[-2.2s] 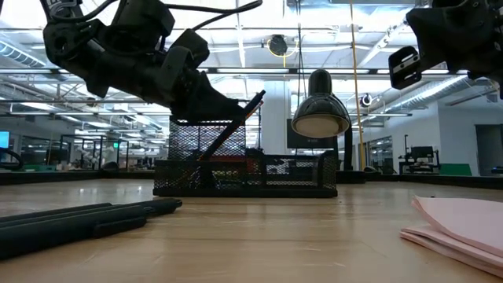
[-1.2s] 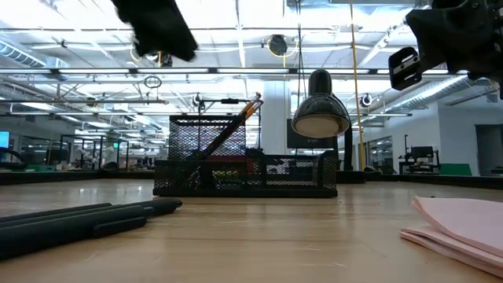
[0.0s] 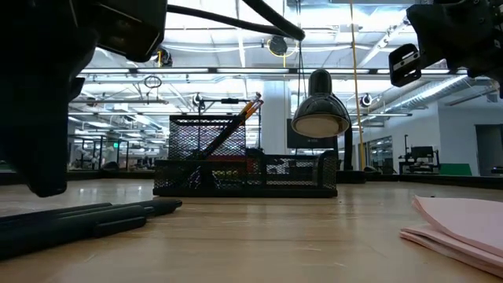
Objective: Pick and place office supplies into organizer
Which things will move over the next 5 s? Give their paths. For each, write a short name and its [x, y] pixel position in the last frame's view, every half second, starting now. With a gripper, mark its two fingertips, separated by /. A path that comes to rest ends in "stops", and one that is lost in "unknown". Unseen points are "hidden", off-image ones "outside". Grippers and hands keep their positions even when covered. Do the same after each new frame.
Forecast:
black pen: [43, 215] [46, 214] [47, 215] [46, 218] [46, 220] [42, 221] [38, 220] [44, 217] [116, 151] [201, 24] [211, 70]
black pen: [88, 218] [107, 220] [111, 222] [106, 223] [102, 224] [115, 228] [130, 232] stops
black pen: [67, 230] [76, 235] [81, 238] [83, 240] [85, 242] [93, 247] [102, 251] stops
robot's left gripper: [51, 195]/[52, 193] [37, 241]/[37, 243] [48, 218]/[49, 218] [46, 182]/[44, 176] [19, 229]/[11, 228] outside [3, 269]/outside [6, 275]/outside [138, 156]/[136, 157] [219, 19]/[219, 18] [243, 37]/[243, 36]
robot's right gripper: [410, 18]/[410, 18] [410, 18]/[410, 18] [410, 15]/[410, 15] [410, 12]/[410, 12] [410, 10]/[410, 10] [410, 10]/[410, 10] [410, 10]/[410, 10] [410, 10]/[410, 10] [410, 9]/[410, 9] [410, 8]/[410, 8] [416, 0]/[416, 0]

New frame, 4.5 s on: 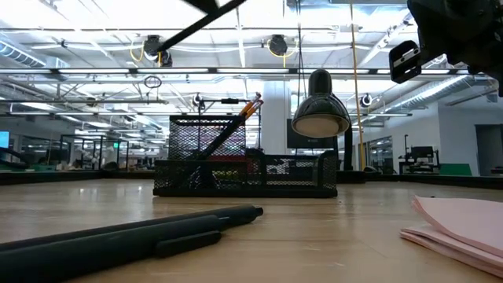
black pen: [201, 24] [211, 70] [220, 116] [218, 135] [215, 140] [213, 144] [211, 148] [211, 148] hidden hidden [211, 148]
black pen: [130, 232] [130, 232] [130, 232] [130, 232] [130, 232] [130, 232] [130, 232] [130, 232] [129, 231] [127, 224] [143, 198]
robot's left gripper: [219, 19]/[219, 18] [243, 37]/[243, 36] [235, 98]/[235, 98] [229, 125]/[229, 125] [229, 104]/[231, 99] [226, 90]/[230, 85] [244, 150]/[272, 140] [222, 173]/[253, 165] [200, 250]/[231, 268] [219, 259]/[221, 261] [230, 248]/[230, 250]
robot's right gripper: [410, 8]/[410, 8] [416, 0]/[416, 0] outside outside outside outside outside [419, 0]/[419, 0] [418, 3]/[418, 3] stops

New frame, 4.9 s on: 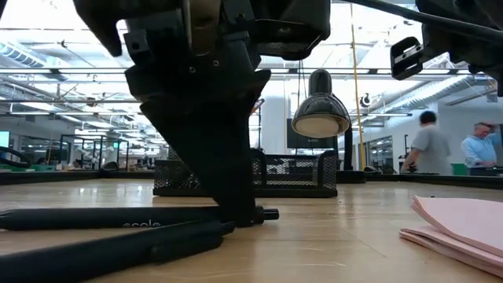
black pen: [132, 218] [186, 119] [239, 20] [233, 28] [226, 82] [230, 87] [225, 100] [216, 115] [204, 138] [206, 151] [206, 151]
black mesh desk organizer: [245, 161] [245, 161] [245, 161] [245, 161] [244, 161] [239, 162] stops
robot's left gripper: [226, 252]/[227, 255] [269, 163]/[269, 163] outside outside [251, 55]/[251, 54] [258, 43]/[258, 42] [250, 75]/[250, 74] [244, 85]/[244, 84] [226, 109]/[226, 108] [232, 98]/[233, 94] [206, 115]/[207, 115]
robot's right gripper: [418, 4]/[418, 4] [417, 3]/[417, 3] [413, 4]/[413, 4] outside [412, 1]/[412, 1] [410, 4]/[410, 4] [409, 9]/[409, 9] [410, 8]/[410, 8] [410, 7]/[410, 7] [409, 7]/[409, 7] [409, 14]/[409, 14]

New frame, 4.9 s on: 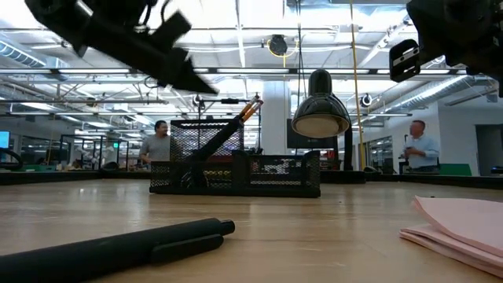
black pen: [208, 151] [209, 151] [209, 150] [210, 150] [210, 150] [210, 150] [208, 147] [208, 147] [211, 148] [215, 149] [219, 150]
black pen: [209, 149] [210, 149] [210, 149] [211, 149] [211, 149] [211, 149] [207, 146] [208, 145] [211, 146] [215, 147] [219, 148]
black pen: [206, 151] [206, 151] [207, 150] [207, 150] [207, 150] [207, 150] [205, 148] [206, 148] [209, 149] [213, 149] [218, 150]
black mesh desk organizer: [235, 162] [238, 162] [241, 161] [244, 161] [244, 161] [244, 161] [248, 159] [251, 158] [253, 159] [256, 160] [259, 160]
robot's left gripper: [218, 92]/[220, 92] [183, 134]/[183, 134] [192, 143]/[192, 143] [192, 143]/[192, 143] [191, 139]/[191, 138] [188, 117]/[188, 117] [186, 74]/[186, 74] [199, 146]/[199, 146] [182, 201]/[182, 201] [188, 198]/[188, 198] [192, 195]/[192, 195]

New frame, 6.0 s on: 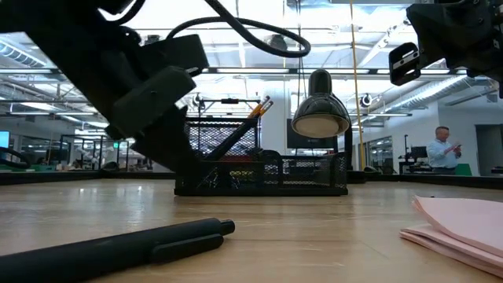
black pen: [104, 254] [104, 254] [104, 254] [104, 254] [104, 254] [104, 254] [113, 259] [126, 267] stops
robot's left gripper: [202, 181]/[203, 181] [199, 181]/[199, 181] [196, 167]/[196, 167] [143, 43]/[143, 43] [98, 110]/[95, 87] [180, 150]/[211, 119] [123, 236]/[141, 250] [118, 171]/[120, 166] [170, 137]/[164, 74] [179, 173]/[168, 106] outside

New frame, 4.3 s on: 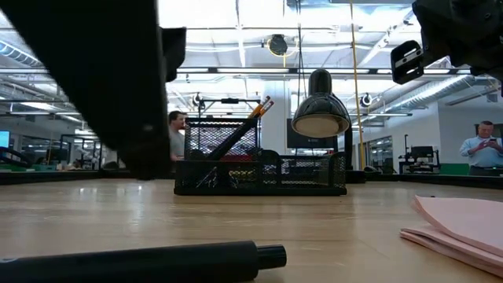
black pen: [126, 267] [126, 268] [127, 269] [169, 177] [221, 60] [231, 29] [225, 88] [225, 118] [225, 135] [220, 143] [219, 144]
robot's left gripper: [158, 178]/[137, 135] [159, 263]/outside outside outside [264, 53]/[264, 53] [256, 9]/[256, 9] [243, 68]/[243, 68] [245, 93]/[245, 93] [245, 117]/[245, 117] [243, 121]/[245, 119] [247, 107]/[250, 104]
robot's right gripper: [415, 11]/[415, 11] [415, 13]/[414, 14] [415, 13]/[414, 14] [415, 13]/[414, 13] [415, 13]/[414, 13] [418, 11]/[417, 12] [407, 17]/[406, 18] stops

